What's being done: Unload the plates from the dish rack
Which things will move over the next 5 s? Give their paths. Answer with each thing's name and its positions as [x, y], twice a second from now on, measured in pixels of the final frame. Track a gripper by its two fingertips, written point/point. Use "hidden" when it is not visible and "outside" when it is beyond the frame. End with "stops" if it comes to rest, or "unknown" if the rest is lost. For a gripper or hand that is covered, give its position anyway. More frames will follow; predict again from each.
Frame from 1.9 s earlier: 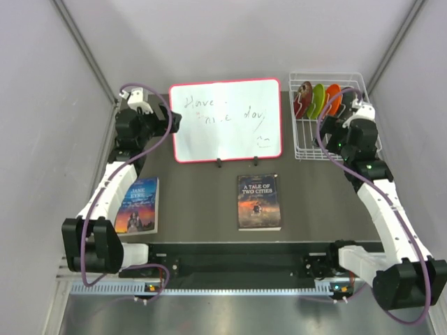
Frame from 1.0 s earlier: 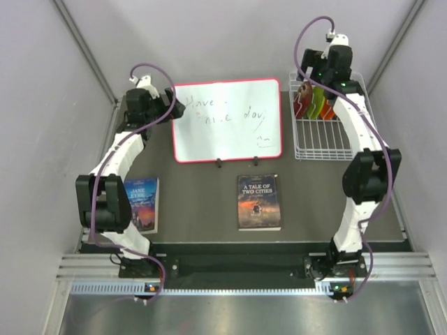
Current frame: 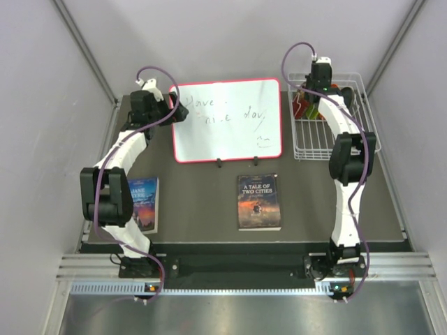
red floral plate: [302, 100] [300, 100] [304, 91] [283, 123] [262, 154] [253, 160] [250, 170] [219, 190] [205, 198] [203, 201] [204, 202]
robot's left gripper: [167, 115]/[186, 111] [167, 115]/[186, 111] [166, 115]/[185, 111] [195, 137]/[209, 132] [224, 156]/[237, 156] [236, 156]/[242, 156] [237, 161]/[237, 161] [203, 187]/[203, 187] [188, 197]/[188, 197] [185, 202]/[191, 199] [181, 204]/[195, 199]
robot's right gripper: [309, 96]/[310, 96] [308, 95]/[309, 95] [315, 83]/[316, 83] [311, 93]/[311, 93] [275, 149]/[275, 149] [267, 157]/[267, 157] [264, 159]/[271, 160] [288, 136]/[302, 137] [295, 121]/[308, 123] [305, 106]/[319, 109] [312, 101]/[327, 104]

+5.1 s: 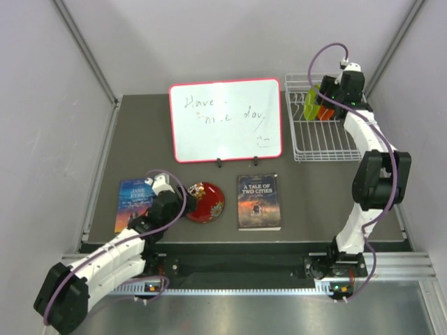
lime green plate: [313, 102] [313, 102] hidden hidden [307, 112] [272, 153] [262, 161] [242, 173] [210, 192] [201, 196] [201, 199]
robot's left gripper: [180, 204]/[195, 198] [183, 186]/[200, 183] [190, 179]/[207, 177] [196, 172]/[217, 172] [222, 161]/[240, 166] [240, 155]/[254, 159] [249, 154]/[250, 154] [219, 157]/[219, 157] [195, 192]/[195, 192] [186, 198]/[186, 198] [184, 205]/[191, 201]
robot's right gripper: [316, 98]/[331, 101] [318, 95]/[326, 97] [323, 99]/[324, 99] [336, 83]/[337, 83] [311, 116]/[312, 116] [284, 154]/[284, 154] [277, 154]/[278, 154] [294, 122]/[311, 122] [323, 103]/[341, 107] [329, 103]/[346, 108] [333, 102]/[350, 107]

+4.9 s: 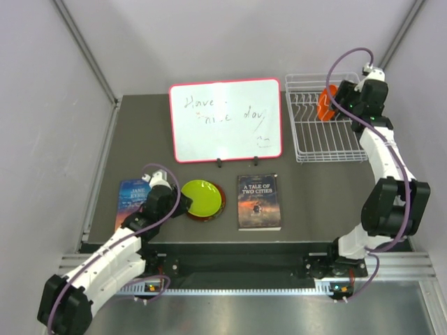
orange plate: [328, 102] [328, 102] [328, 102] [328, 102] [329, 102] [330, 102] hidden [279, 136] [262, 148] [253, 153] [234, 159]
robot's left gripper: [185, 203]/[191, 201] [177, 211]/[193, 204] [177, 197]/[193, 192] [187, 186]/[204, 182] [186, 183]/[202, 180] [182, 183]/[201, 179] [185, 180]/[206, 177] [211, 162]/[229, 161] [230, 155]/[243, 154] [240, 151]/[240, 151] [224, 161]/[224, 161]
robot's right gripper: [332, 101]/[350, 106] [332, 104]/[349, 108] [333, 95]/[347, 98] [334, 97]/[341, 98] [338, 102]/[338, 102] [335, 100]/[336, 100] [353, 83]/[354, 83] [300, 122]/[301, 122] [273, 148]/[273, 148] [263, 151]/[263, 151] [278, 134]/[292, 134]

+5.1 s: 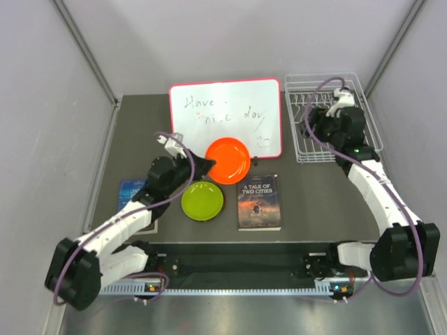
orange plate: [228, 161] [205, 185] [199, 194] [201, 198] stops
robot's left gripper: [214, 161]/[214, 161] [189, 192]/[190, 192] [186, 197]/[186, 197] [180, 204]/[194, 198] [177, 199]/[197, 192] [198, 164]/[218, 165] [207, 162]/[226, 164] [208, 161]/[227, 163] [207, 163]/[226, 165] [204, 162]/[223, 163] [210, 159]/[228, 161]
robot's right gripper: [299, 124]/[315, 126] [328, 110]/[344, 114] [331, 107]/[347, 112] [335, 109]/[351, 114] [348, 103]/[365, 108] [351, 99]/[364, 103] [349, 96]/[360, 99] [350, 100]/[353, 101] [350, 100]/[353, 101] [360, 89]/[362, 89] [358, 97]/[361, 98]

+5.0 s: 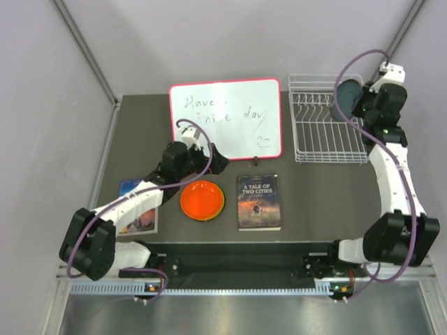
dark teal plate: [347, 100] [297, 132] [254, 158] [244, 160] [226, 172] [203, 190] [200, 193] [200, 196] [201, 199] stops
robot's left gripper: [211, 159]/[229, 160] [224, 153]/[239, 155] [232, 154]/[243, 155] [235, 156]/[236, 156] [212, 168]/[214, 168] [191, 189]/[193, 189] [186, 191]/[189, 191] [187, 196]/[190, 195] [182, 200]/[195, 196] [174, 195]/[192, 190] [175, 169]/[198, 169]
robot's right gripper: [356, 99]/[358, 99] [299, 141]/[301, 141] [264, 151]/[266, 151] [256, 153]/[258, 153] [269, 138]/[280, 137] [283, 135]/[295, 136] [280, 138]/[292, 138] [280, 139]/[291, 139] [281, 141]/[293, 142] [287, 142]/[301, 142] [294, 136]/[318, 136]

